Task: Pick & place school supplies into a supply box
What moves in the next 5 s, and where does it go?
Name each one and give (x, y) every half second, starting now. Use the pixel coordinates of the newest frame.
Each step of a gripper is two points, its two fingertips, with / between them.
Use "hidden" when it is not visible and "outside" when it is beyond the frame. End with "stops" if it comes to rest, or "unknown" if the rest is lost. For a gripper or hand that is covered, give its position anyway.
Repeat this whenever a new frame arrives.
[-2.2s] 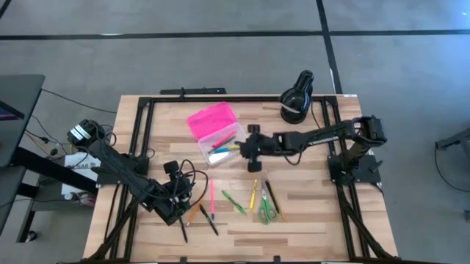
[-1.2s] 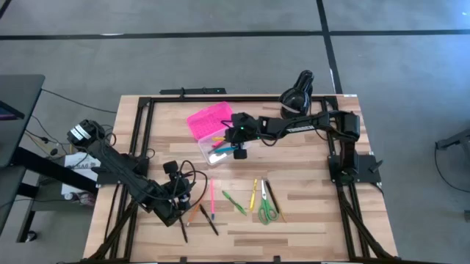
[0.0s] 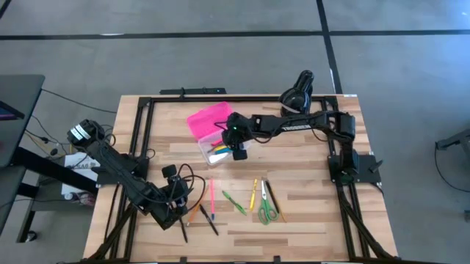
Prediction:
black pen: (183, 227) (183, 227) (183, 227) (183, 227) (183, 227) (183, 226) (183, 224) (184, 223) (183, 221) (183, 217) (189, 208)
orange pencil: (198, 205) (198, 205) (198, 205) (198, 205) (198, 205) (198, 205) (198, 205) (199, 202) (199, 199) (195, 196) (188, 187)
robot's left gripper: (191, 181)/(193, 188) (185, 197)/(186, 204) (184, 216)/(182, 223) (183, 221)/(180, 228) (184, 221)/(181, 228) (184, 221)/(181, 228) (184, 221)/(182, 227) (183, 220)/(182, 223) (177, 214)/(177, 215) (175, 212)/(175, 213) (187, 205)/(187, 206)
robot's right gripper: (226, 145)/(225, 138) (232, 158)/(231, 152) (237, 178)/(235, 173) (245, 207)/(242, 201) (251, 217)/(248, 210) (259, 223)/(257, 217) (261, 223)/(260, 216) (260, 218)/(259, 211) stops

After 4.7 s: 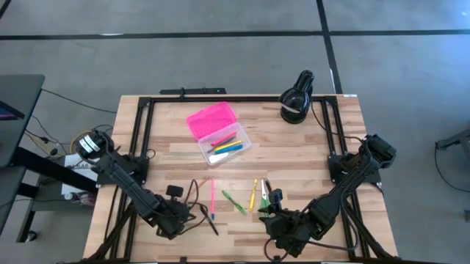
black pen: (183, 216) (194, 202) (217, 156) (222, 132) (221, 133) (222, 136) stops
orange pencil: (193, 194) (184, 182) stops
robot's left gripper: (178, 210)/(178, 212) (197, 188)/(197, 189) (218, 151)/(219, 152) (223, 132)/(224, 133) (221, 129)/(222, 131) (223, 137)/(224, 139) (210, 172)/(209, 174) (201, 194)/(200, 196) (194, 202)/(195, 205) (190, 199)/(191, 202) (190, 199)/(191, 202)
robot's right gripper: (260, 218)/(259, 211) (260, 218)/(259, 211) (261, 217)/(260, 210) (262, 216)/(261, 210) (262, 216)/(261, 210) (261, 213)/(261, 206) (252, 198)/(253, 192) (242, 197)/(243, 190) (234, 201)/(235, 195) (230, 200)/(231, 194) (230, 201)/(232, 195)

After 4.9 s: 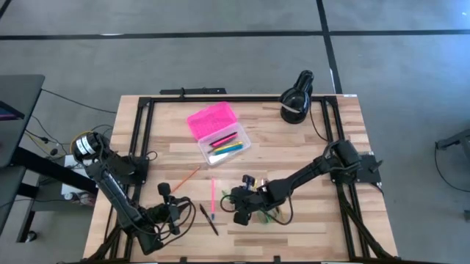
green pen: (234, 202) (235, 201) (236, 199) (235, 198) (235, 197) (234, 197) hidden hidden hidden hidden (228, 140)
robot's right gripper: (231, 201)/(232, 195) (230, 202)/(232, 196) (234, 200)/(235, 195) (237, 199)/(237, 198) (235, 198)/(235, 198) (233, 198)/(233, 197) (230, 170)/(230, 169) (226, 147)/(226, 146) (225, 142)/(225, 141) (226, 140)/(226, 136) (223, 158)/(223, 153)

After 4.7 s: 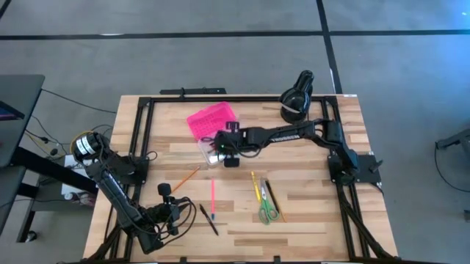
robot's left gripper: (188, 200)/(189, 203) (189, 200)/(189, 203) (189, 199)/(190, 202) (192, 186)/(193, 189) (185, 178)/(186, 181) (182, 178)/(183, 180) (182, 174)/(183, 177) (184, 174)/(185, 181) (183, 175)/(185, 181) stops
robot's right gripper: (224, 146)/(224, 142) (224, 160)/(223, 155) (239, 164)/(238, 159) (254, 189)/(253, 183) (254, 202)/(253, 196) stops

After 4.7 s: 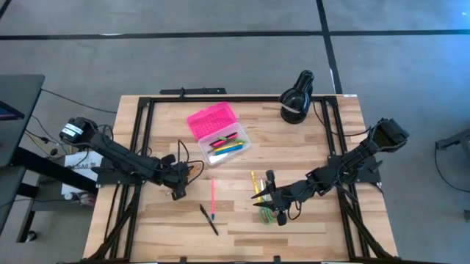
orange pencil: (181, 180) (182, 182) (183, 183) (183, 185) (184, 185) (184, 184) (184, 183) (185, 183) (183, 160) (182, 150) (182, 149)
robot's left gripper: (182, 176)/(184, 182) (182, 180)/(183, 186) (184, 183)/(184, 186) (184, 183)/(184, 184) (183, 183)/(183, 186) (183, 182)/(183, 183) (186, 182)/(186, 183) (191, 182)/(191, 182) (181, 150)/(183, 156) (182, 143)/(184, 151) (184, 148)/(186, 155)

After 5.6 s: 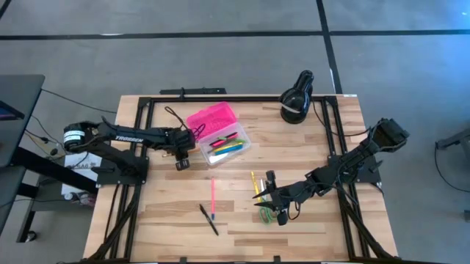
orange pencil: (183, 151) (185, 161) (186, 169) (185, 179) (184, 181) (184, 181) (184, 181) (193, 168) (201, 156) (210, 143) (220, 140)
robot's left gripper: (184, 156)/(185, 159) (185, 163)/(185, 166) (185, 175)/(185, 178) (185, 182)/(185, 183) (185, 181)/(185, 184) (183, 182)/(184, 183) (185, 184)/(185, 185) (191, 192)/(191, 193) (213, 172)/(213, 173) (222, 134)/(222, 135) (225, 137)/(226, 138)

